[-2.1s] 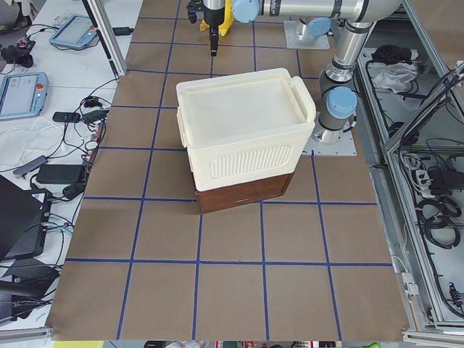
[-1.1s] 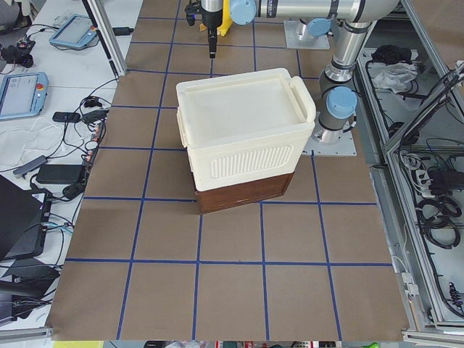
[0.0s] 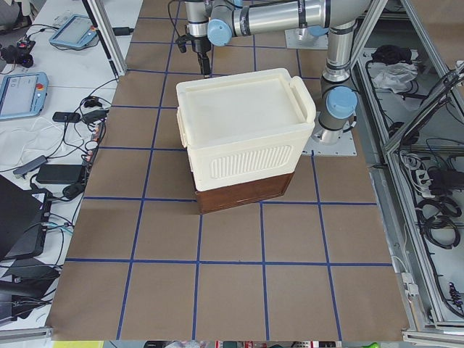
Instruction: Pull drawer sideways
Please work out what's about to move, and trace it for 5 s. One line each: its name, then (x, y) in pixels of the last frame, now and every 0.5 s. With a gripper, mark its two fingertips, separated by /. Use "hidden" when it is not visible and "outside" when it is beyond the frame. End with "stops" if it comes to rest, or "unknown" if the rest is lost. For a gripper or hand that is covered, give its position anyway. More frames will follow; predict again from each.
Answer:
black gripper: (207, 80)/(207, 75) (209, 89)/(208, 84) (210, 98)/(209, 93) (212, 104)/(210, 99) (213, 108)/(211, 103) (215, 112)/(213, 107) (216, 115)/(214, 110) stops

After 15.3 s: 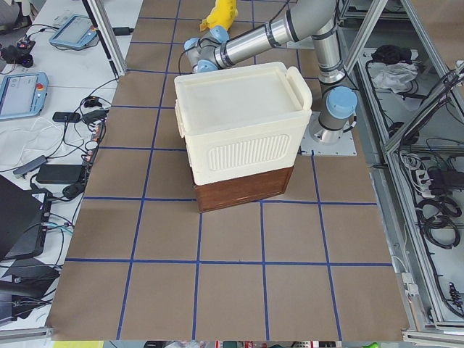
black gripper: (212, 107)/(211, 104) (212, 105)/(211, 102) (212, 104)/(211, 101) (212, 103)/(210, 100) (211, 102)/(210, 99) (211, 102)/(210, 99) (211, 102)/(210, 99) (211, 100)/(210, 97) (210, 99)/(211, 95) (209, 97)/(212, 93) (209, 90)/(213, 87)

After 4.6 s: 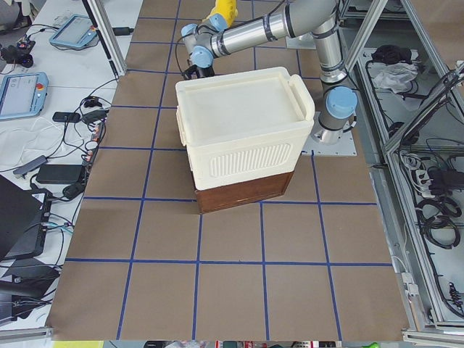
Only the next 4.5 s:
black gripper: (209, 96)/(212, 93) (209, 89)/(213, 85) (209, 81)/(215, 78) (211, 71)/(217, 68) (215, 59)/(220, 57) (219, 46)/(223, 46) (219, 43)/(222, 43) (220, 44)/(222, 43) stops

